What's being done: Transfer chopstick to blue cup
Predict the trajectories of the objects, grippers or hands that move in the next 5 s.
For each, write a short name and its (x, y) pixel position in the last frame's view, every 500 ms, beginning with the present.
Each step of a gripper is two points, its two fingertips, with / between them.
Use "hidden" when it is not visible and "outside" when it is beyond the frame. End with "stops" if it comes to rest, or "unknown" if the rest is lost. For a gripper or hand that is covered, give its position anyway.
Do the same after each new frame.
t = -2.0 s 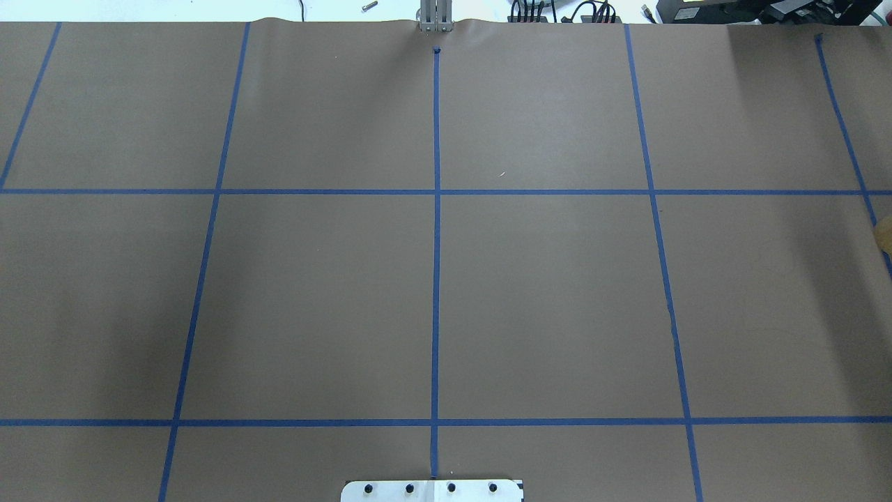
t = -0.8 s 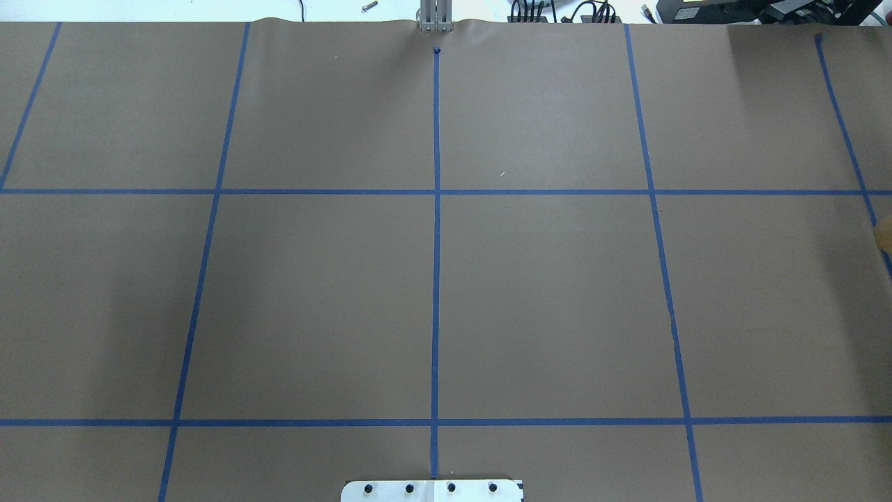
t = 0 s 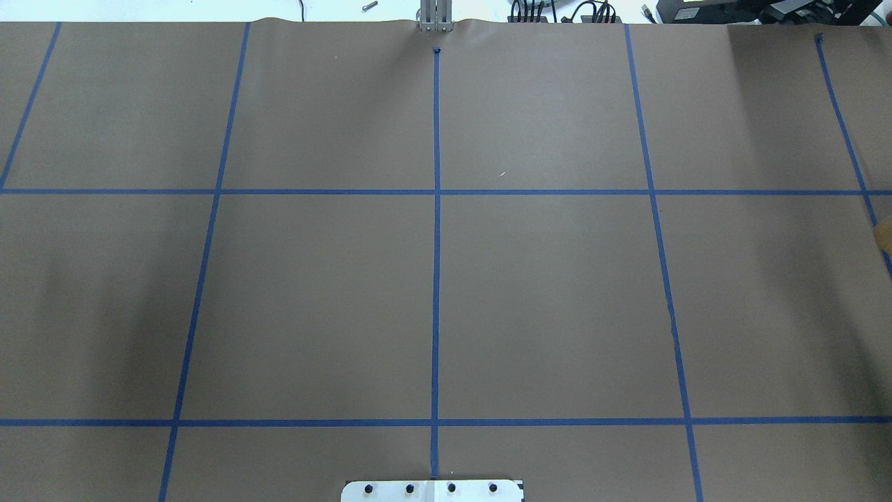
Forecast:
blue cup: hidden hidden hidden hidden hidden hidden hidden (130, 152) (311, 215) (402, 258) (426, 272)
robot's left gripper: outside outside outside outside outside outside outside (153, 140)/(156, 140) (342, 213)/(345, 213) (450, 272)/(453, 272) (458, 282)/(461, 282)
robot's right gripper: outside (882, 207)/outside stops

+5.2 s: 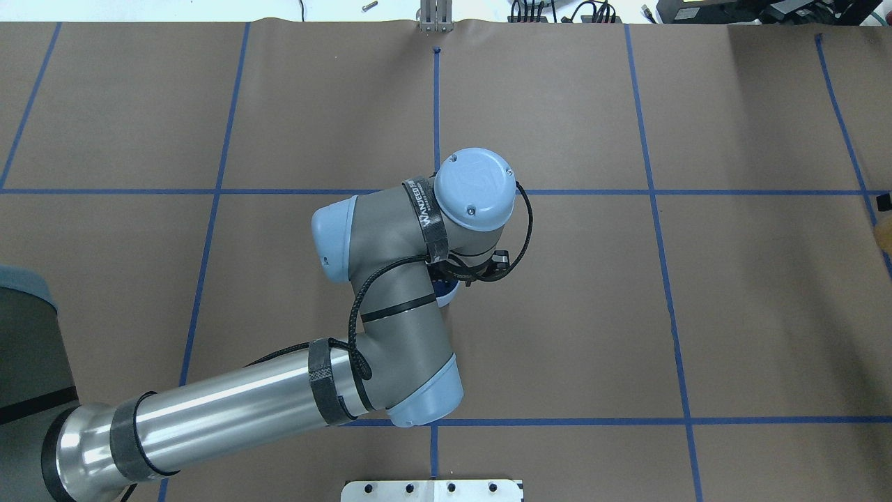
robot's left gripper: (454, 281)/(467, 281) (415, 226)/(475, 220) (240, 122)/(299, 126) outside/(40, 51) outside outside stops
robot's right gripper: (876, 206)/outside (874, 203)/outside (875, 203)/outside outside outside outside outside outside outside outside outside

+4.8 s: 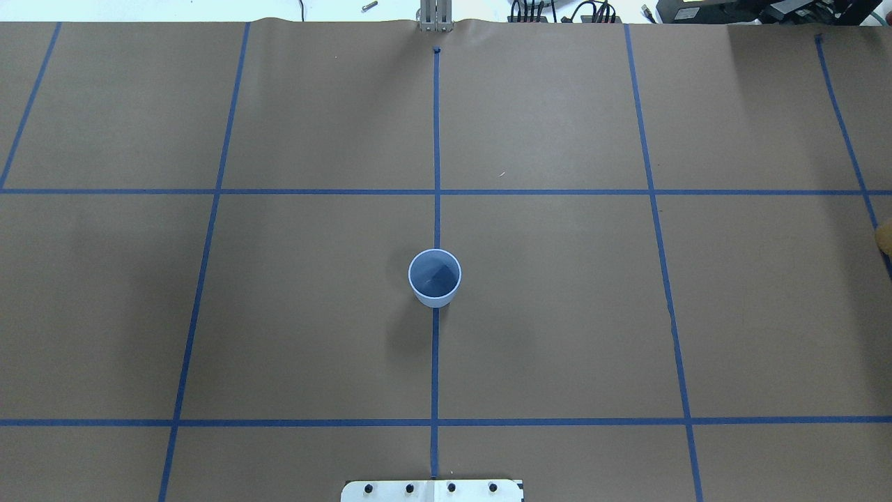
pink chopstick: hidden hidden (848, 127) (690, 142) (532, 173) (480, 226) (464, 250) (458, 251) stops
robot's right gripper: outside outside outside (713, 71)/(718, 74) (567, 128)/(572, 132) (512, 184)/(516, 188) (492, 210)/(496, 213) (475, 220)/(482, 225) (455, 185)/(505, 214) (547, 105)/(614, 124) (768, 44)/(839, 43)

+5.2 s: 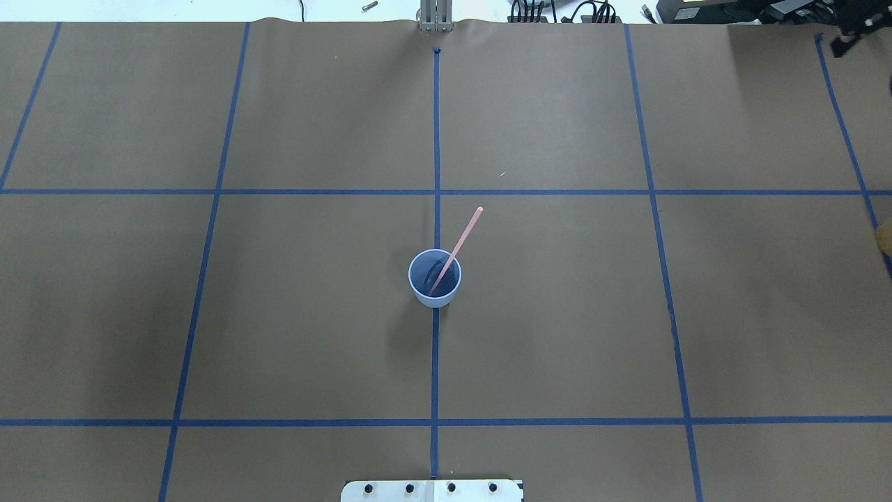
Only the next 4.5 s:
robot's right gripper: (839, 59)/outside outside outside stops

